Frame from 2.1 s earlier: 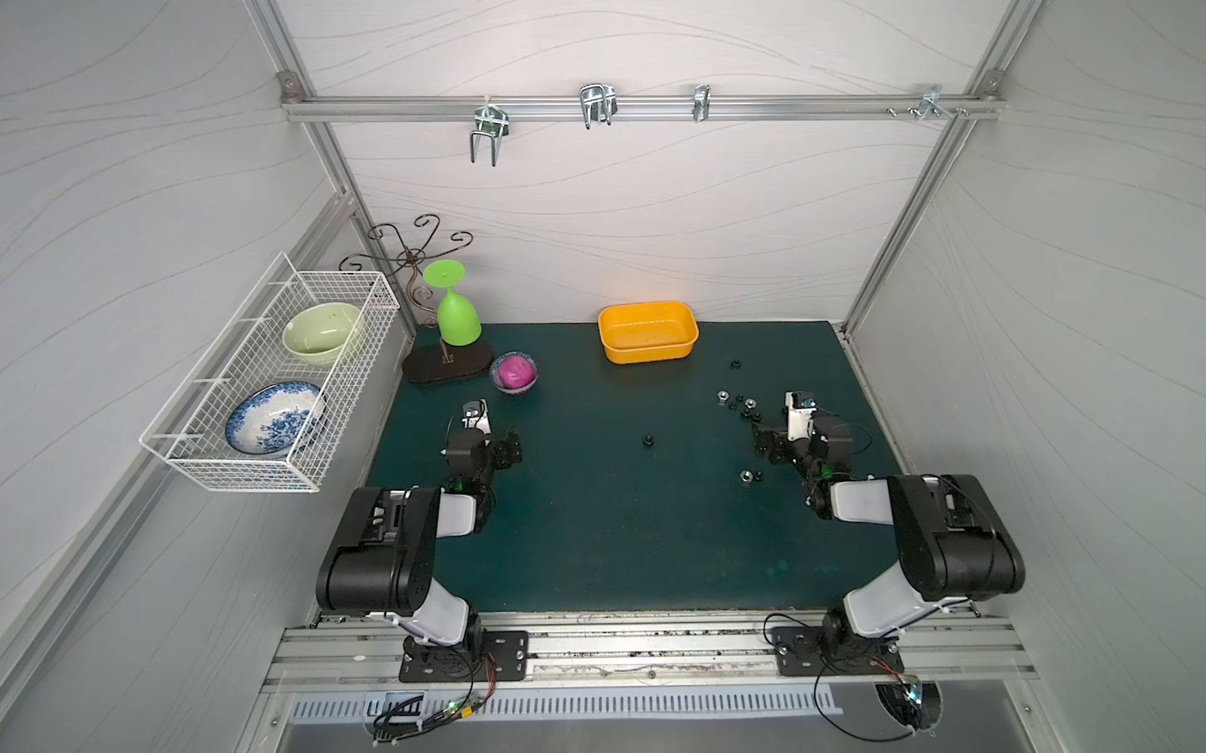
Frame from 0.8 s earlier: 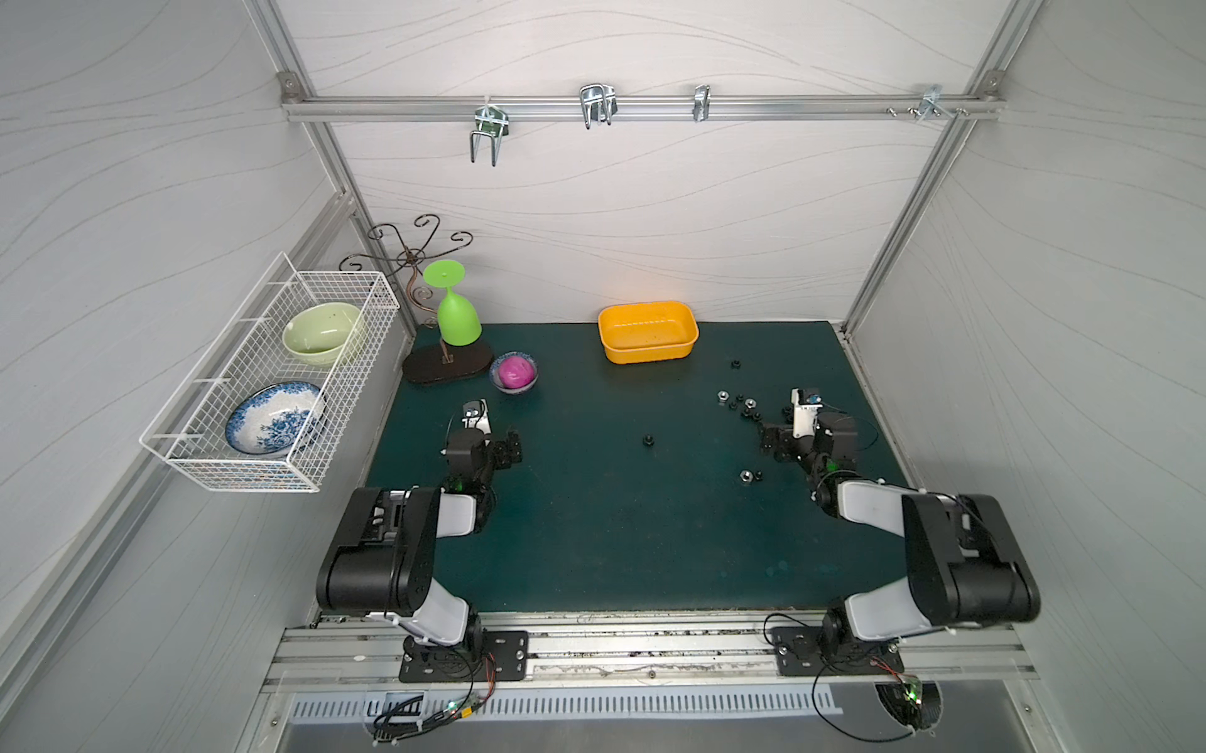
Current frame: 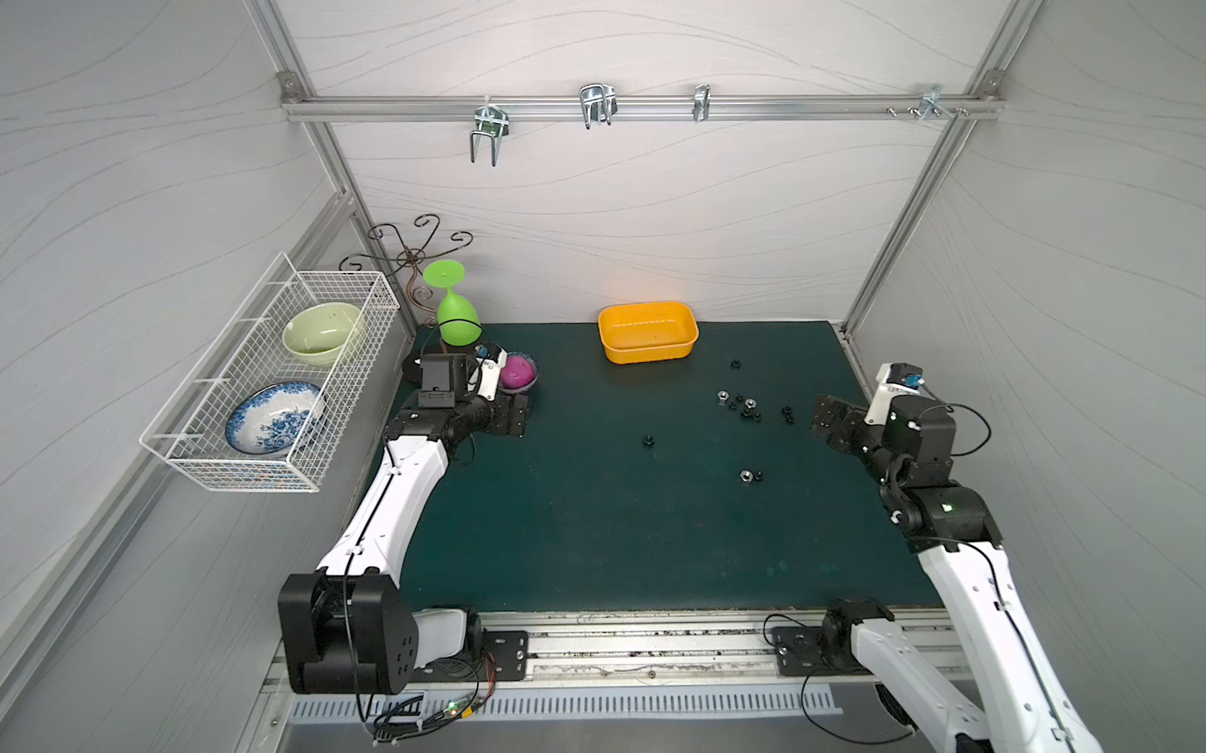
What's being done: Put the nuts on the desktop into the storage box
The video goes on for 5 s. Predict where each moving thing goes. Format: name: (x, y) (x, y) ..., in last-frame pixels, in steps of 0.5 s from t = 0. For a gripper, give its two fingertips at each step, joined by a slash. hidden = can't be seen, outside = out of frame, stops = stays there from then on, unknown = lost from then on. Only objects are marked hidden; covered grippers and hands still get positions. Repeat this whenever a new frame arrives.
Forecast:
yellow storage box: (646, 331) (646, 331) (646, 331) (646, 331) (646, 331) (646, 331) (650, 330) (659, 334) (662, 339) (658, 337) (634, 378)
robot's left gripper: (488, 399)/(531, 409) (497, 418)/(537, 429) (498, 424)/(538, 433) (500, 429)/(540, 437) (510, 436)/(548, 444) (515, 438)/(551, 446) (516, 439)/(552, 448) (516, 442)/(552, 450) (517, 442)/(552, 450) (511, 421)/(546, 438) (513, 410)/(545, 438)
robot's right gripper: (814, 401)/(867, 412) (744, 397)/(793, 393) (704, 362)/(746, 358) (688, 339)/(727, 346) (683, 341)/(713, 360) (681, 335)/(705, 352) (688, 351)/(704, 363) (695, 360)/(701, 365) (701, 361)/(703, 363) (703, 346)/(706, 347) (676, 363)/(680, 362)

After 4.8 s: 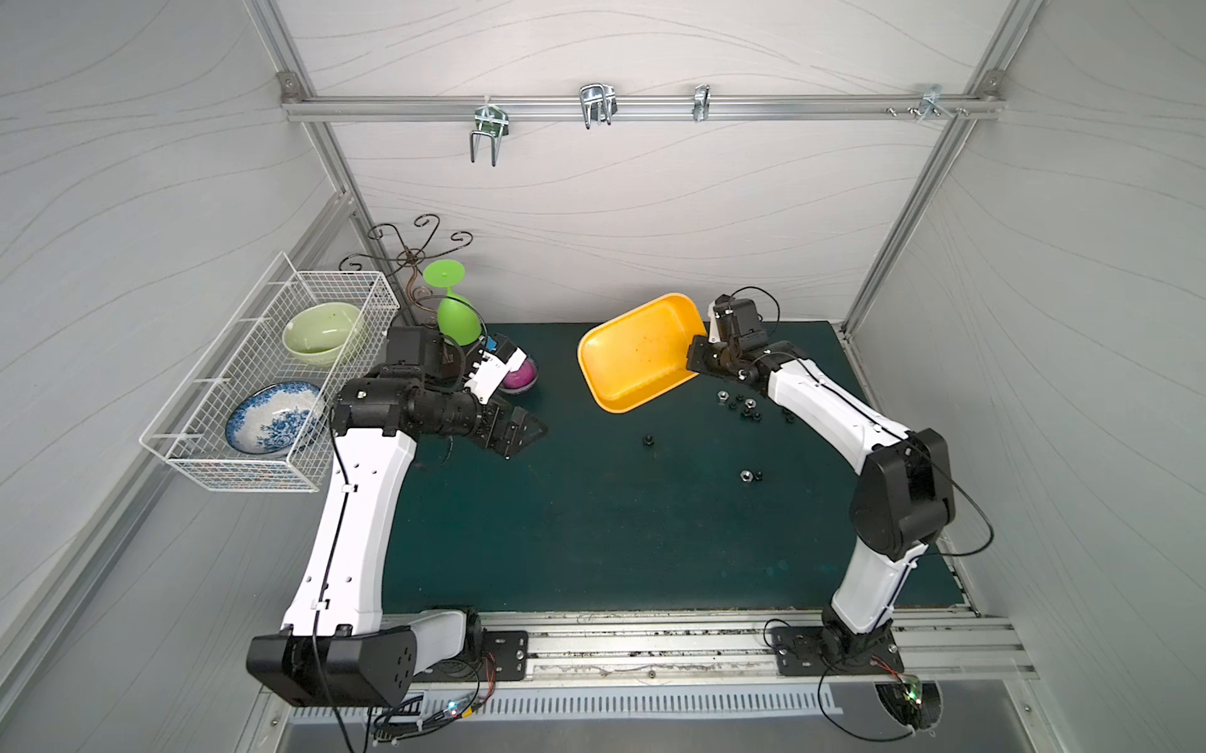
yellow storage box: (643, 352) (620, 416) (610, 482) (612, 512) (608, 520) stops
robot's left gripper: (511, 406)/(545, 429) (517, 425)/(548, 452) (521, 431)/(552, 453) (514, 444)/(547, 466) (512, 447)/(545, 468) (512, 446)/(545, 468) (525, 444)/(556, 467) (554, 428)/(582, 455) (559, 429)/(587, 456) (566, 430)/(594, 458) (576, 438)/(603, 469)
robot's right gripper: (689, 354)/(692, 355) (666, 388)/(670, 387) (645, 444)/(648, 441) (637, 472)/(639, 469) (634, 481)/(636, 478) (631, 490)/(640, 478) (628, 457)/(645, 439) (705, 400)/(730, 397) (784, 392)/(812, 403) (796, 393)/(828, 406) (801, 408)/(835, 421)

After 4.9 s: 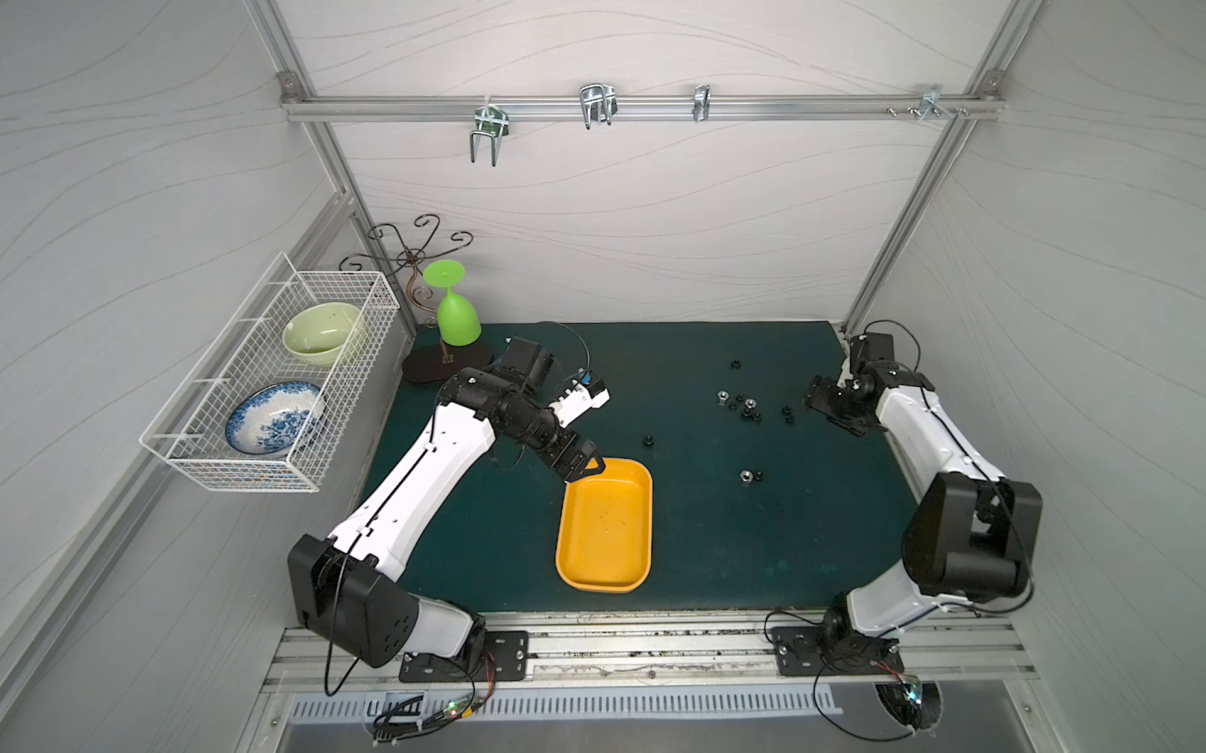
robot's left gripper: (576, 438)/(603, 469) (575, 443)/(602, 474) (572, 444)/(599, 475) (570, 441)/(598, 473) (570, 441)/(599, 472) (578, 430)/(610, 454) (580, 422)/(617, 436) (563, 412)/(601, 422) (546, 420)/(583, 429) (552, 442)/(574, 472) (555, 458)/(556, 509)
robot's right gripper: (801, 404)/(837, 418) (791, 415)/(821, 423) (781, 416)/(806, 421) (781, 419)/(797, 422) (785, 419)/(795, 421) (790, 414)/(800, 415) (762, 397)/(772, 397) (695, 399)/(703, 395) (637, 427)/(643, 420) (620, 466)/(625, 458) (607, 504)/(611, 496)

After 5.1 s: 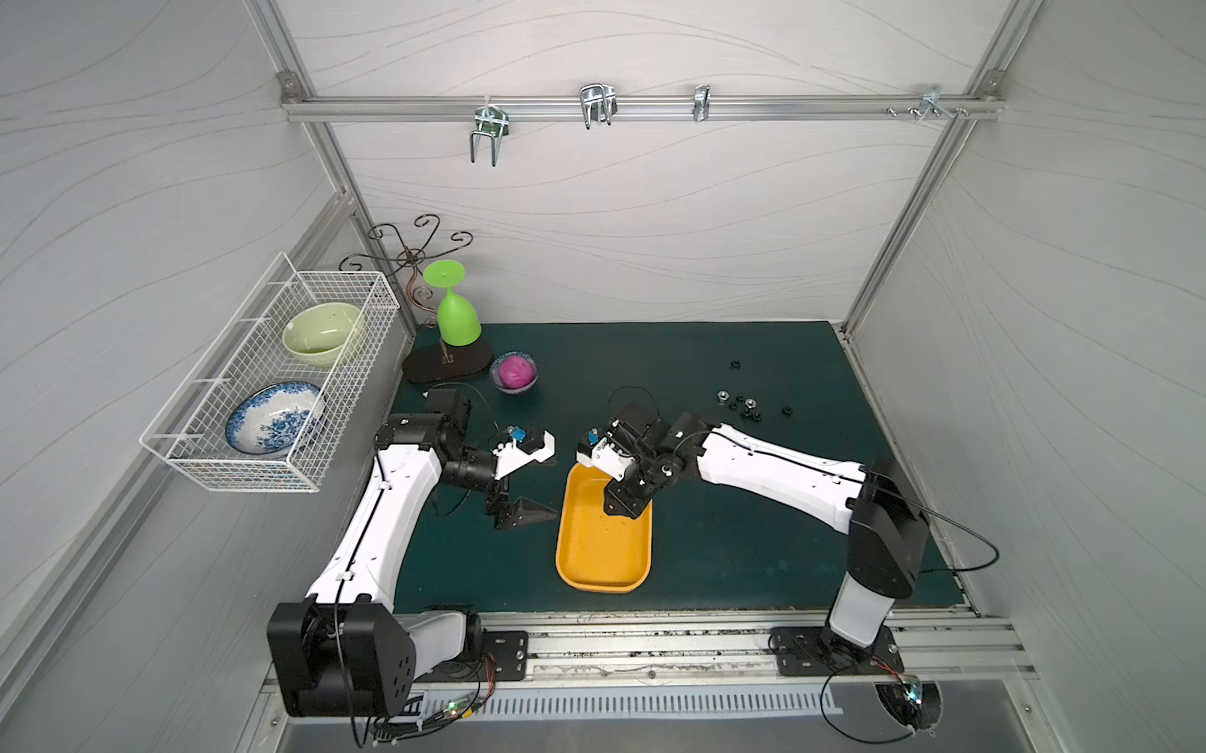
robot's left gripper: (556, 461)/(555, 512) (546, 469)/(550, 519) (545, 480)/(548, 530) (544, 484)/(547, 534) (545, 451)/(549, 502) (595, 424)/(596, 473) (652, 405)/(657, 449) (699, 380)/(713, 419) (734, 390)/(748, 429) (748, 394)/(764, 432) (750, 402)/(768, 439)
robot's right gripper: (606, 514)/(611, 506) (614, 529)/(621, 521) (611, 533)/(620, 525) (608, 535)/(622, 523) (609, 502)/(629, 489) (655, 456)/(687, 445) (722, 429)/(770, 431) (777, 408)/(823, 426) (784, 403)/(824, 424) (774, 408)/(810, 424) (773, 410)/(806, 419)

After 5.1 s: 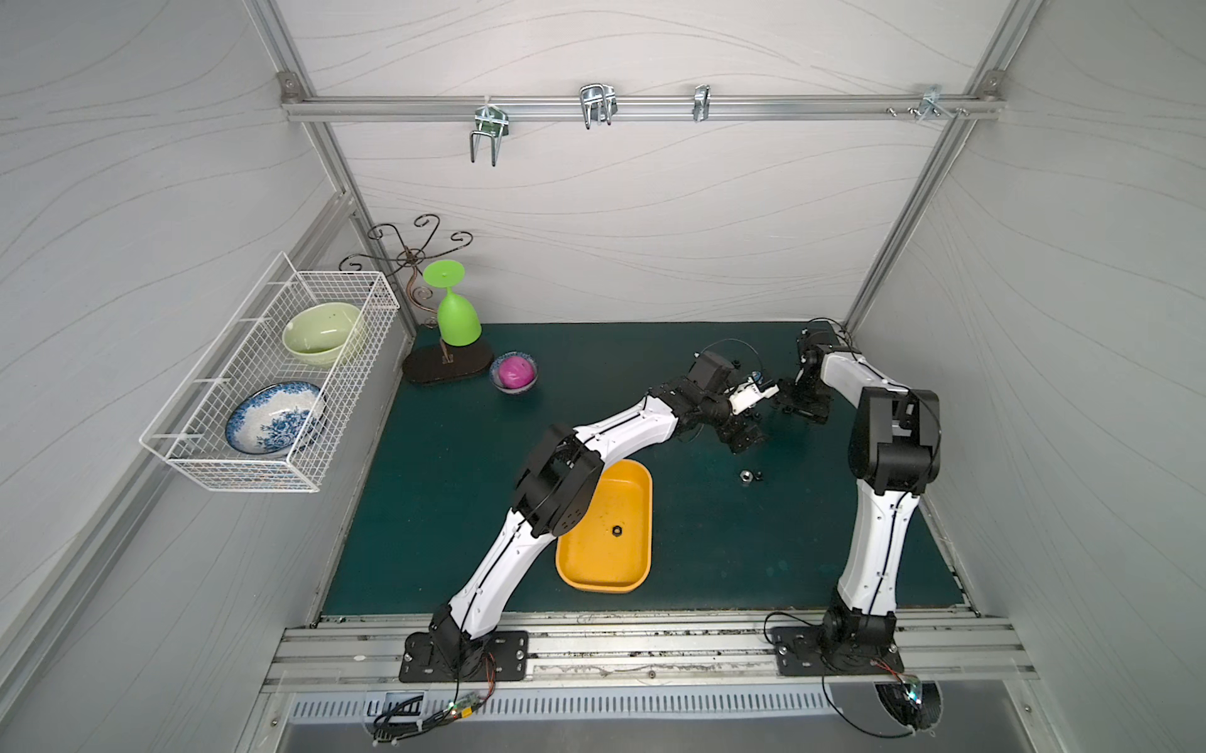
robot's left gripper: (750, 402)/(769, 439) (749, 402)/(767, 438) (747, 400)/(766, 436) (748, 396)/(768, 433) (748, 396)/(768, 433) (748, 396)/(767, 433) (741, 389)/(760, 426) (713, 371)/(730, 412) (668, 392)/(684, 432) (633, 412)/(650, 448) (611, 410)/(631, 445)
robot's right gripper: (774, 410)/(805, 418) (779, 412)/(795, 416) (779, 412)/(788, 414) (773, 412)/(792, 415) (775, 409)/(793, 413) (782, 411)/(793, 413) (778, 397)/(789, 398) (741, 399)/(753, 398) (722, 419)/(741, 418) (669, 456)/(694, 450) (649, 459)/(671, 454)

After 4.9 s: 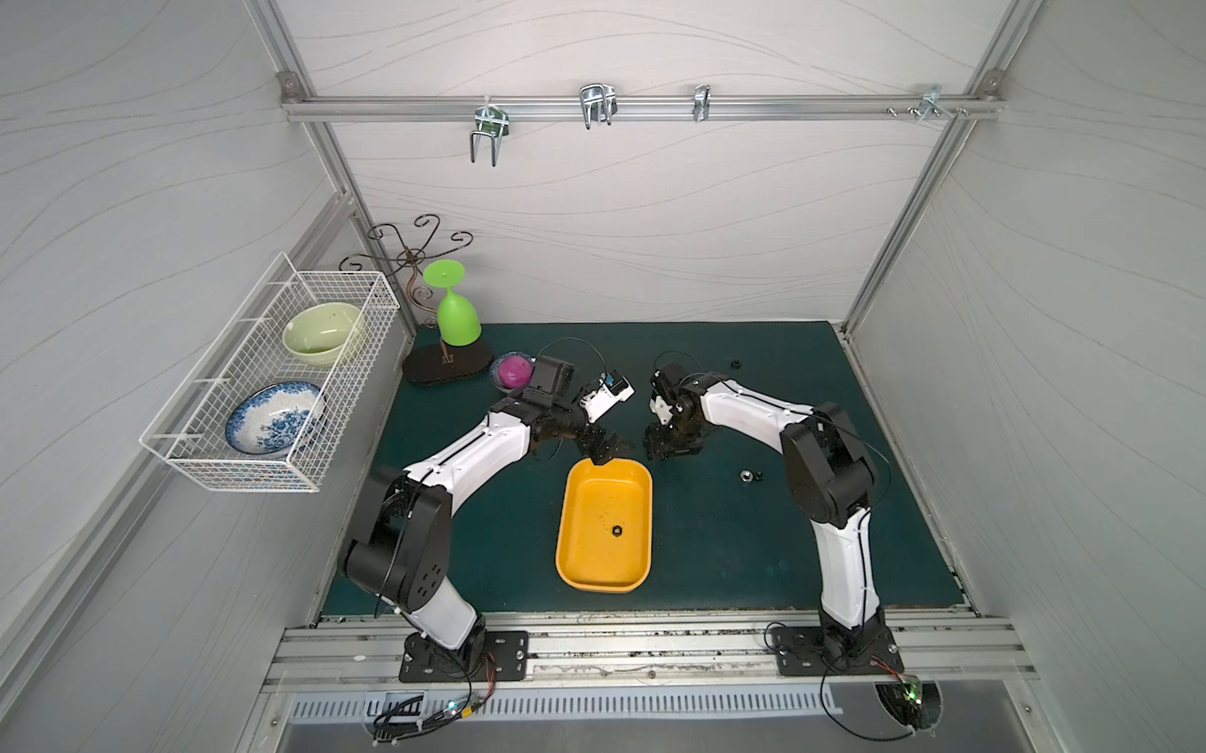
robot's left gripper: (613, 411)/(632, 446) (611, 412)/(630, 447) (610, 412)/(629, 448) (610, 412)/(629, 448) (604, 414)/(622, 451) (578, 421)/(592, 460) (553, 435)/(565, 480) (545, 470)/(556, 513) (544, 474)/(554, 518) (542, 462)/(554, 505) (569, 422)/(582, 464)
robot's right gripper: (649, 459)/(671, 454) (654, 455)/(673, 450) (654, 462)/(673, 456) (662, 464)/(671, 460) (666, 455)/(674, 451) (638, 449)/(647, 444) (609, 478)/(617, 472) (604, 505)/(613, 500) (604, 515)/(616, 507) (598, 497)/(619, 486) (647, 423)/(683, 415)

